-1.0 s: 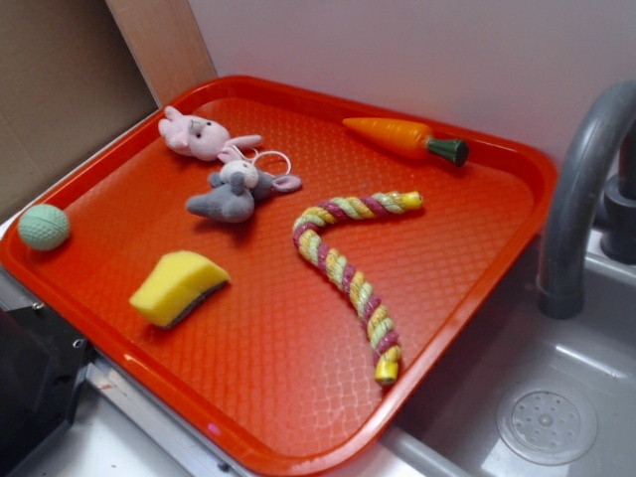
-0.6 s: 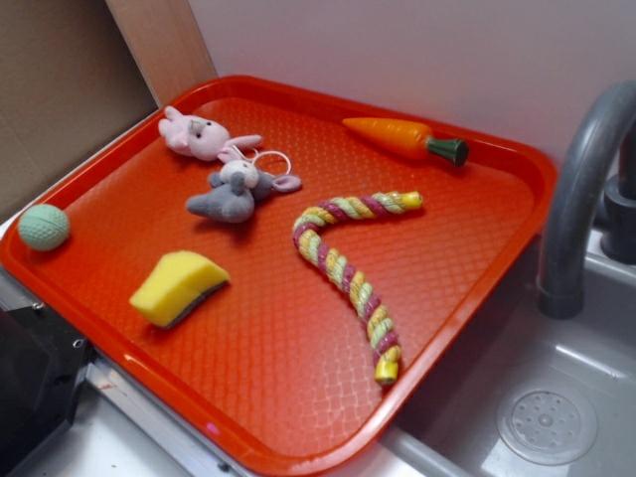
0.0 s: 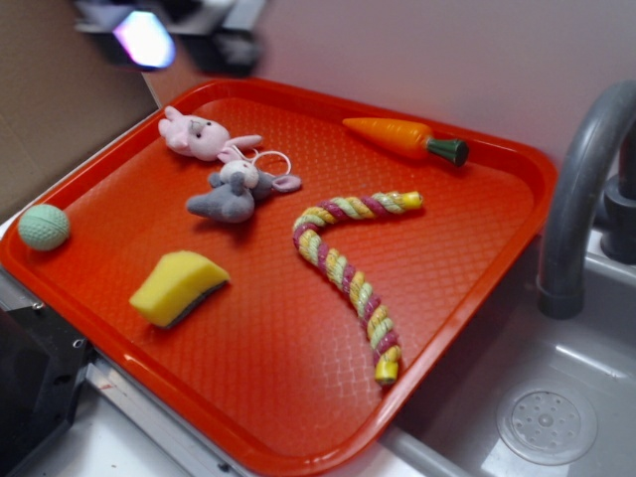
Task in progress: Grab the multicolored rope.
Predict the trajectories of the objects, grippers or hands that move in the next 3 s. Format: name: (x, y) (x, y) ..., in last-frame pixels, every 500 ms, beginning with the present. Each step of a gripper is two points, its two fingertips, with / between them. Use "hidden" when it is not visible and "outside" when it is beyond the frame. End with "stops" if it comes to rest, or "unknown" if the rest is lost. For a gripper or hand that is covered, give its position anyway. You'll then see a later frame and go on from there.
multicolored twisted rope: (348, 264) (348, 264) (348, 264) (350, 264) (319, 235) (280, 198) (240, 162)
robot's right gripper: (162, 76)/(226, 82) (326, 155)/(423, 155) (293, 240)/(377, 247) (324, 234)/(397, 234) (290, 260)/(328, 262) (319, 259)/(349, 263) (250, 172)/(280, 176)

